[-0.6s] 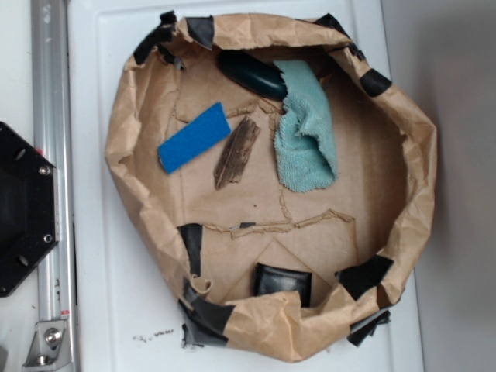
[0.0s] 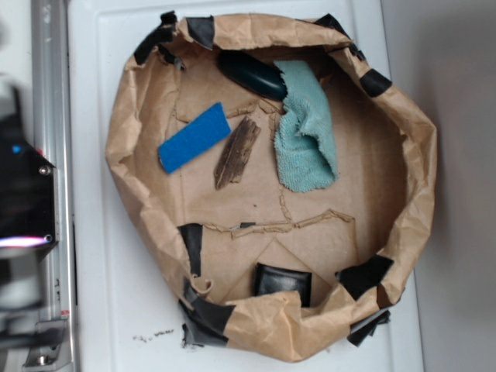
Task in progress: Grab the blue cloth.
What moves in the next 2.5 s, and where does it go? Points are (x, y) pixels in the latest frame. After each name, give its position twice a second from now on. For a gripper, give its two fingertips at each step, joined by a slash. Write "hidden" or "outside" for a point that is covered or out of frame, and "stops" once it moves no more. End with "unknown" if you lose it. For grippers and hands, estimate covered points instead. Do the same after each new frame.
robot's right gripper: (20, 134)/(33, 259) (204, 112)/(218, 205) (273, 107)/(280, 184) (319, 92)/(317, 147) (313, 98)/(312, 122) (304, 109)/(303, 128)

